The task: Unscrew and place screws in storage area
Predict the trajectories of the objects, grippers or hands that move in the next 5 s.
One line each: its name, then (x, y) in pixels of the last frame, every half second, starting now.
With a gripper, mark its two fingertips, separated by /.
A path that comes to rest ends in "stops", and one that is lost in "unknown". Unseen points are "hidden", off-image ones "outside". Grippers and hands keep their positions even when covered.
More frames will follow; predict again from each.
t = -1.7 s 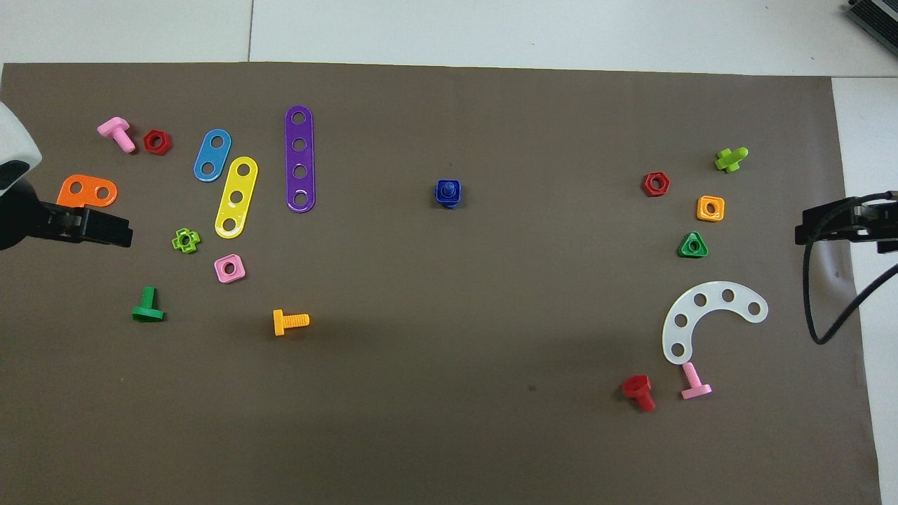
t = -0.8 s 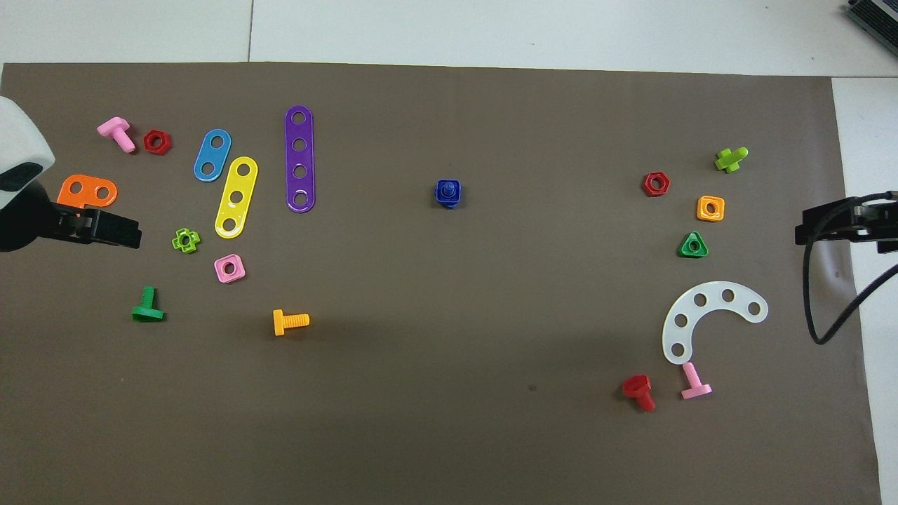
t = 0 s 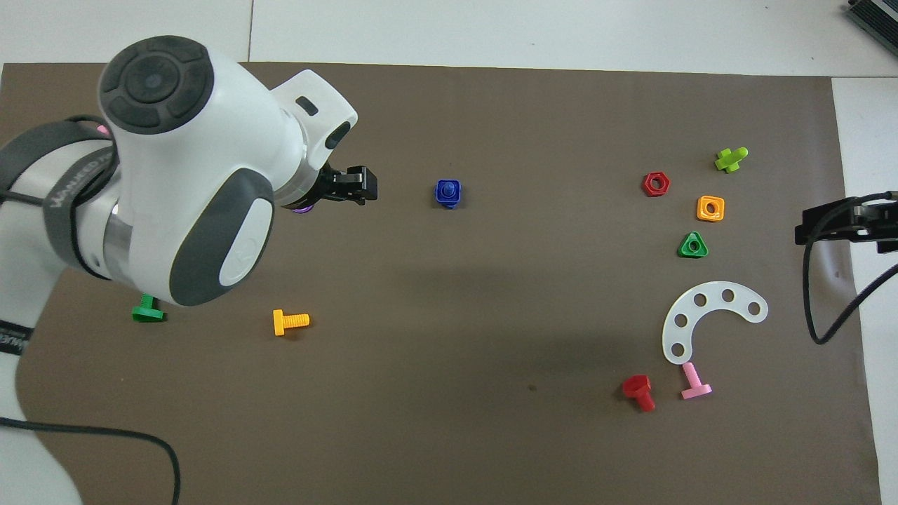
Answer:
robot's left gripper: (357, 195)/(298, 196) (443, 168)/(392, 173) (456, 166)/(409, 168) (470, 180)/(427, 180) (471, 180)/(431, 180) (467, 184)/(430, 184) (463, 185)/(430, 185) (461, 186)/(431, 186) (459, 186)/(434, 186) (457, 187)/(433, 187) (455, 195)/(431, 194)

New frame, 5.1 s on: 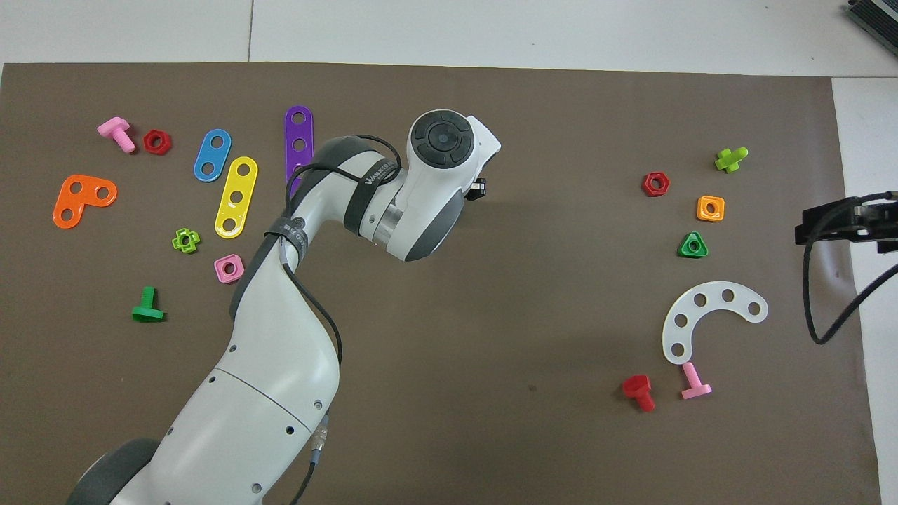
blue square nut: hidden hidden hidden (319, 175) (270, 215) (278, 250) stops
robot's left gripper: (455, 195)/(431, 194) (456, 190)/(432, 191) (426, 171)/(399, 174) (322, 161)/(294, 161) (287, 218)/(262, 216) (295, 238)/(253, 233) (254, 217)/(200, 215) (169, 215)/(108, 219) (119, 207)/(49, 213) (104, 211)/(30, 216) (103, 212)/(28, 216)
robot's right gripper: (879, 243)/(802, 235) (879, 243)/(802, 235) (879, 243)/(802, 235) (869, 238)/(793, 231) (661, 204)/(597, 197) (524, 201)/(470, 195) (466, 191)/(418, 189) (460, 185)/(433, 184) (458, 193)/(433, 193) (451, 195)/(436, 196) (458, 177)/(448, 177)

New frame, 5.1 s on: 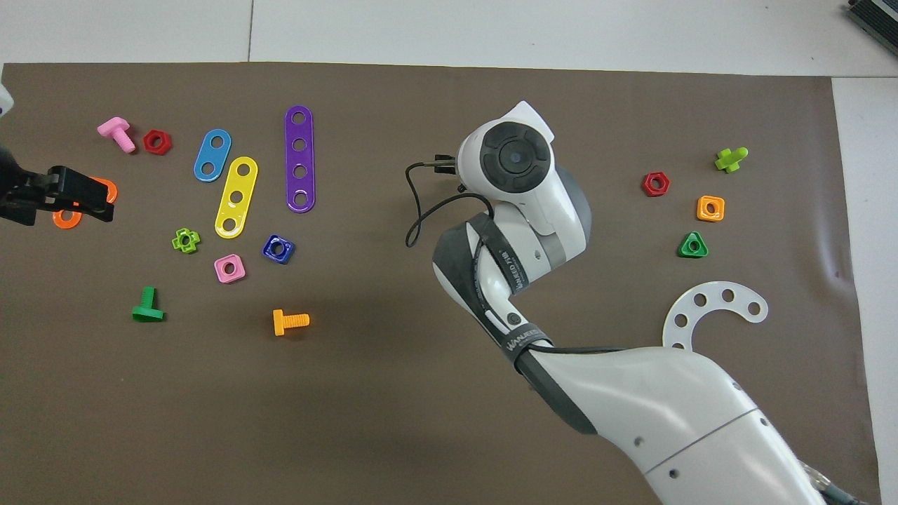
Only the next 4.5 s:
blue triangular-head screw: hidden (605, 182) (662, 250) (657, 252) stops
robot's right gripper: (474, 166)/(464, 166) (622, 177)/(611, 176) (672, 243)/(662, 242) (664, 244)/(655, 243) (668, 237)/(645, 235) (781, 219)/(718, 210) (887, 242)/(810, 228) (885, 246)/(808, 233) stops

